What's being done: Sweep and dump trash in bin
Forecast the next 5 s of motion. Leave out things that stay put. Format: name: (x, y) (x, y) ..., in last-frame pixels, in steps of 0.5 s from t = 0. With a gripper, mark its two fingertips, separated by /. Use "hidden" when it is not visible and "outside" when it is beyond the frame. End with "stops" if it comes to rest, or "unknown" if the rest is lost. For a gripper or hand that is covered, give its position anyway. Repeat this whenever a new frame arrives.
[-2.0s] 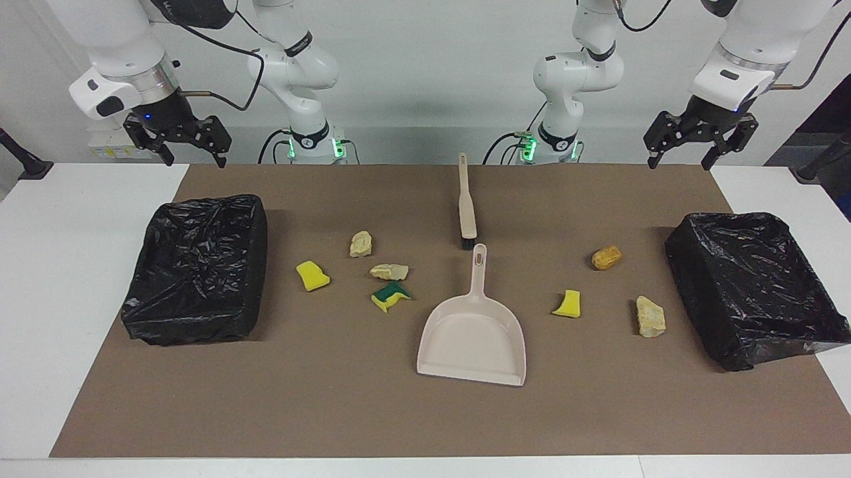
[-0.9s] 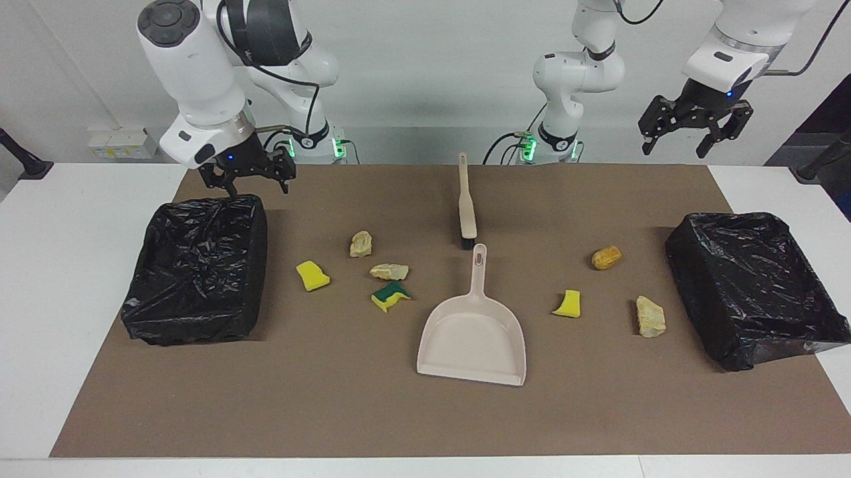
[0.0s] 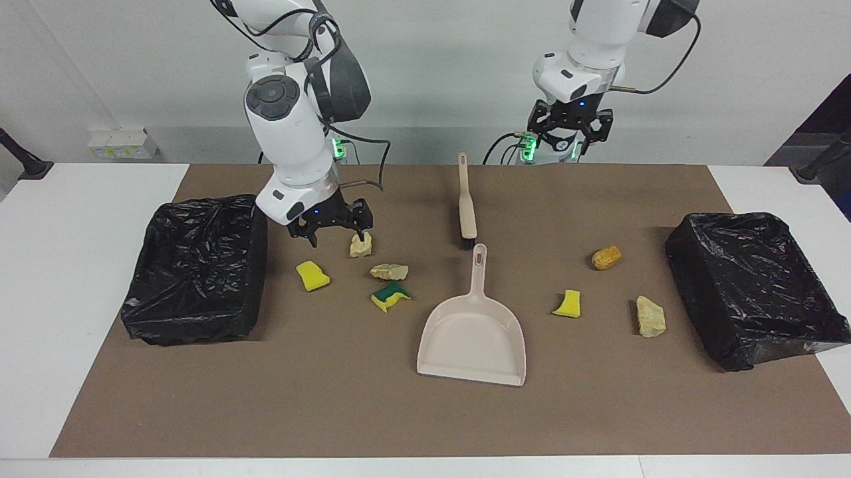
beige hand brush: (467, 204) (467, 204) (467, 204) (467, 204) (469, 205) (489, 214) (556, 239) (568, 277) (569, 288) (604, 261) (627, 270)
small yellow sponge wedge: (568, 304) (568, 304) (568, 304) (568, 304) (568, 304) (568, 304) (568, 304) (571, 308) (582, 304) (616, 275) (614, 277)
robot's left gripper: (540, 147)/(582, 152) (491, 160)/(528, 163) (458, 169)/(490, 172) (447, 174)/(476, 175) (459, 179)/(467, 179) (476, 178)/(485, 178) (553, 195)/(563, 194) (551, 240)/(561, 240) (555, 244)/(565, 244) (584, 224)/(594, 222) (610, 225)/(621, 225)
robot's right gripper: (317, 244)/(361, 239) (317, 246)/(361, 241) (317, 246)/(360, 241) (316, 246)/(359, 242) (315, 247)/(358, 242) (319, 247)/(361, 243) (352, 245)/(394, 242) (422, 239)/(462, 242) (443, 260)/(481, 265) (453, 269)/(490, 272) (462, 275)/(479, 275)

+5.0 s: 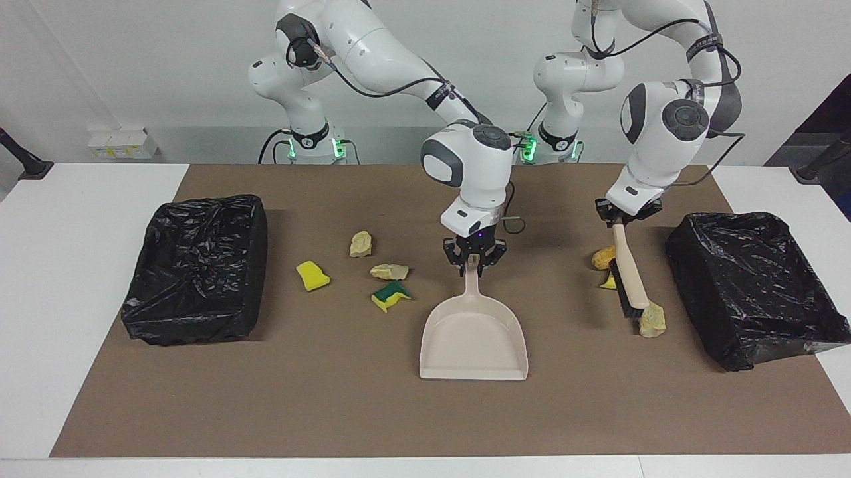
beige hand brush: (628, 271) (673, 315) (662, 318) (636, 299) (642, 275) (652, 252) (622, 253) (563, 256) (522, 253) (517, 251) (537, 258)
beige dustpan: (473, 329) (475, 329) (472, 327) (454, 314) (446, 283) (455, 272) stops
small yellow sponge wedge: (614, 278) (614, 278) (613, 277) (609, 275) (593, 266) (592, 266) (586, 269) (536, 272) (503, 271) (472, 262) (461, 258)
orange-brown nugget: (606, 258) (606, 258) (606, 258) (606, 257) (605, 255) (605, 255) (592, 255) (536, 251) (499, 247) stops
large pale beige chunk: (650, 316) (649, 316) (650, 311) (627, 293) (604, 292) (602, 292) (602, 292) (547, 297) (513, 297) (507, 296) (514, 296)
robot's left gripper: (611, 227)/(622, 227) (662, 268)/(674, 269) (661, 272)/(672, 274) (631, 254)/(642, 257) (623, 229)/(635, 228) (630, 215)/(640, 213) (599, 218)/(609, 216) (545, 223)/(555, 222) (508, 215)/(518, 216) (508, 212)/(518, 213) (530, 219)/(540, 219)
robot's right gripper: (462, 275)/(479, 275) (463, 275)/(476, 275) (450, 270)/(462, 269) (409, 261)/(420, 255) (400, 257)/(404, 247) (411, 261)/(411, 250) stops

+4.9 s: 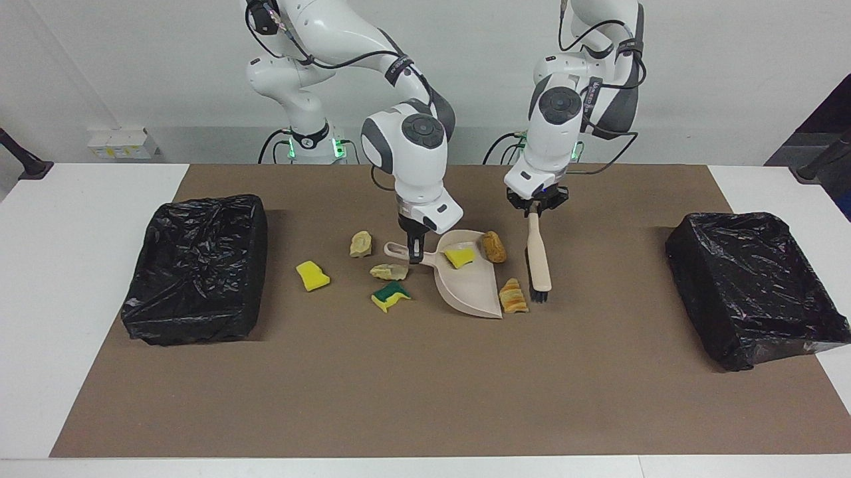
beige hand brush: (537, 256) (535, 271) (487, 252) (505, 228) (523, 223) (515, 232) (493, 238) (487, 232) (486, 213) (462, 192) (465, 194)
beige dustpan: (459, 272) (464, 279) (464, 279) (462, 279) (461, 279) (461, 279) (461, 279) (453, 281) (416, 281) (336, 276) (223, 258)
small yellow sponge wedge: (460, 258) (467, 264) (462, 263) (456, 265) (455, 266) (455, 266) (453, 266) (443, 268) (406, 269) (330, 263) (220, 246)
orange-brown nugget: (493, 247) (512, 246) (513, 246) (513, 246) (513, 246) (506, 253) (482, 262) (463, 268) (428, 267) (353, 259) (244, 242)
large pale beige chunk: (513, 296) (521, 300) (505, 292) (493, 296) (486, 297) (485, 297) (485, 297) (477, 301) (442, 301) (363, 296) (247, 278)
robot's left gripper: (527, 217)/(538, 216) (524, 233)/(534, 233) (486, 214)/(495, 216) (498, 189)/(508, 189) (502, 184)/(511, 181) (483, 207)/(490, 203) (462, 210)/(470, 208) (470, 196)/(480, 195) (479, 176)/(488, 175) (452, 164)/(461, 163) (454, 167)/(463, 166)
robot's right gripper: (414, 264)/(414, 253) (417, 274)/(417, 264) (417, 273)/(416, 263) (414, 274)/(413, 265) (414, 274)/(413, 265) (413, 275)/(413, 265) (413, 274)/(413, 265) (404, 278)/(403, 267) (367, 281)/(368, 270) (272, 281)/(274, 269) (154, 263)/(159, 251)

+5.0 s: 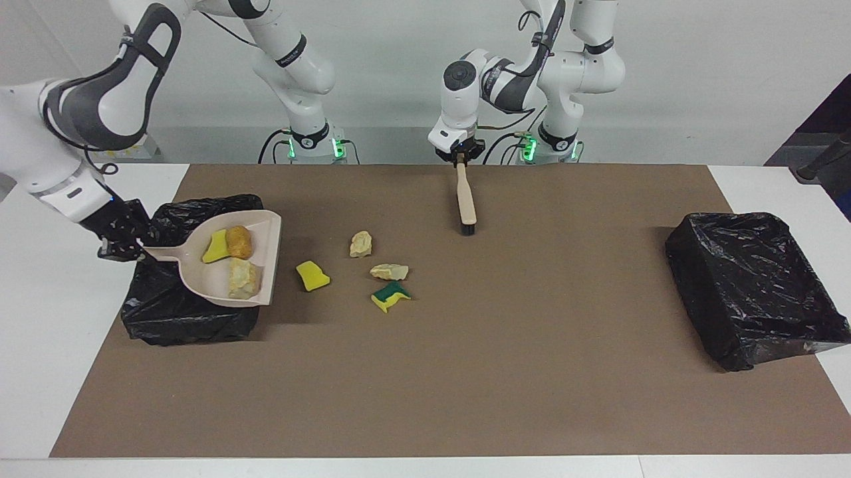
beige dustpan: (218, 258) (175, 245) (141, 238) (108, 226) (102, 212) (178, 233) (293, 254) (405, 274) (456, 302) (483, 309) (489, 309)
small yellow sponge wedge: (215, 246) (170, 231) (152, 232) (159, 245) (166, 255) hidden (166, 255) stops
orange-brown nugget: (239, 242) (194, 229) (185, 231) (214, 245) stops
large pale beige chunk: (242, 278) (196, 267) (183, 267) stops
robot's left gripper: (454, 167)/(464, 166) (450, 174)/(481, 175) (504, 185)/(541, 192) (600, 159)/(647, 164) (633, 146)/(684, 152) (647, 146)/(698, 150) stops
robot's right gripper: (151, 262)/(156, 250) (103, 242)/(108, 230) (75, 236)/(78, 223) (30, 213)/(32, 198) (17, 181)/(21, 165) (100, 212)/(106, 199) (231, 227)/(237, 215) (353, 239)/(359, 229) (408, 255)/(419, 248) (459, 258)/(471, 255) (457, 259)/(491, 255)

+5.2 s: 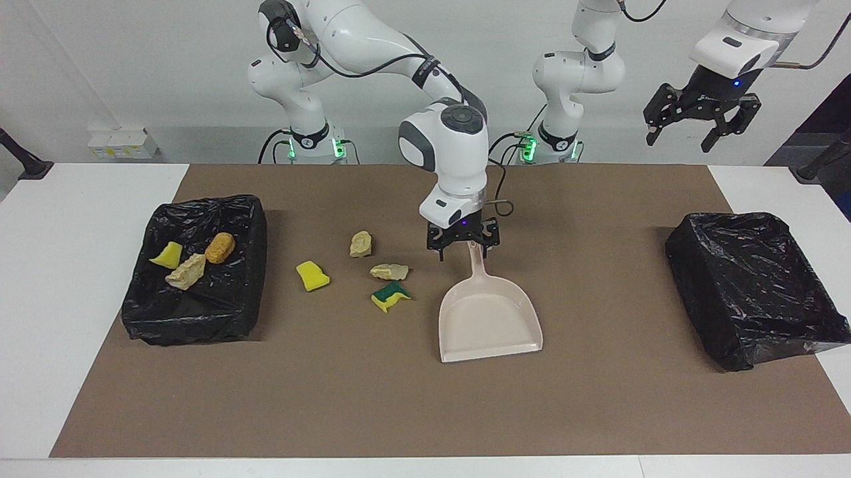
beige hand brush: (464, 191) (464, 191) (464, 191) (464, 191) (464, 191) (464, 191) (458, 192) (433, 195) (398, 202) (364, 218) (340, 236)
beige dustpan: (489, 309) (489, 309) (489, 309) (489, 309) (489, 309) (489, 309) (489, 310) (482, 311) (473, 306) (465, 289) (449, 271)
robot's left gripper: (653, 142)/(704, 148) (654, 142)/(705, 148) (639, 148)/(691, 155) (532, 210)/(577, 215) (470, 239)/(508, 245) (460, 247)/(496, 251) (453, 247)/(484, 251) (461, 254)/(474, 255) (485, 246)/(498, 247) (507, 237)/(515, 245) (502, 241)/(505, 251)
robot's right gripper: (444, 259)/(483, 257) (403, 241)/(443, 240) (431, 189)/(467, 186) (446, 173)/(475, 172) (451, 174)/(473, 174) (451, 165)/(469, 165) (453, 166)/(461, 166) (427, 166)/(436, 167) (391, 164)/(400, 164) (356, 182)/(366, 181) (339, 197)/(349, 197)

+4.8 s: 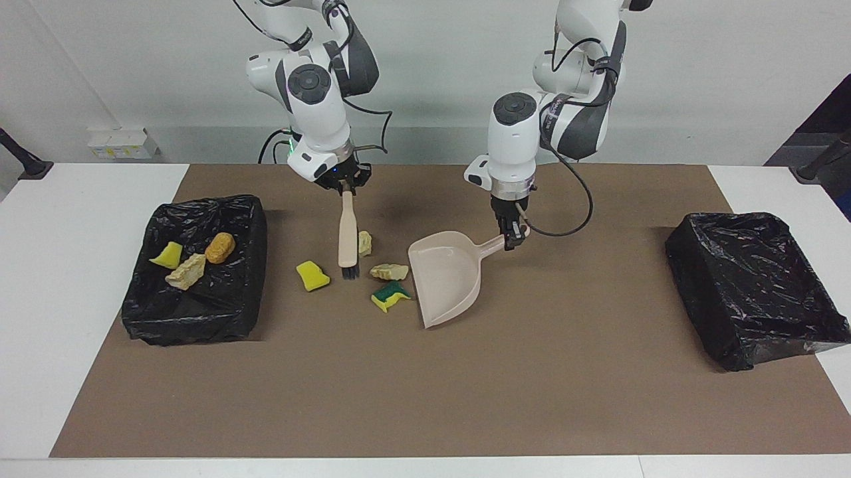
beige hand brush: (348, 232) (326, 243) (294, 258) (298, 270) (333, 268) (377, 256) (401, 245) (378, 245) (330, 245) (350, 233) (398, 224)
beige dustpan: (453, 275) (443, 264) (443, 262) (443, 264) (443, 264) (443, 264) (443, 261) (441, 253) (429, 245) stops
yellow sponge piece: (312, 275) (310, 275) (314, 276) (318, 276) (351, 271) (395, 260) (422, 250) (421, 246) (412, 239) (414, 236) (427, 238)
small pale beige lump: (360, 244) (360, 244) (360, 244) (360, 244) (361, 243) (361, 244) (360, 244) (360, 244) (361, 244) (368, 242) (414, 226)
elongated pale beige chunk: (390, 272) (386, 271) (384, 271) (384, 271) (390, 271) (419, 263) (444, 253) (444, 247) (435, 239) stops
green and yellow sponge piece: (390, 296) (384, 296) (383, 297) (383, 297) (383, 297) (405, 288) (428, 277) (429, 271) (419, 263) stops
robot's left gripper: (505, 239)/(509, 249) (497, 240)/(499, 250) (496, 237)/(498, 247) (496, 237)/(500, 247) (496, 237)/(500, 248) (496, 237)/(500, 247) (496, 237)/(500, 247) (495, 234)/(497, 244) (480, 219)/(483, 229) stops
robot's right gripper: (343, 194)/(353, 193) (322, 203)/(332, 203) (287, 223)/(297, 222) (282, 239)/(292, 237) (321, 237)/(330, 236) (369, 224)/(378, 222) (406, 208)/(414, 206) (363, 210)/(373, 207) (322, 210)/(331, 209) (341, 198)/(350, 196) (395, 189)/(404, 187)

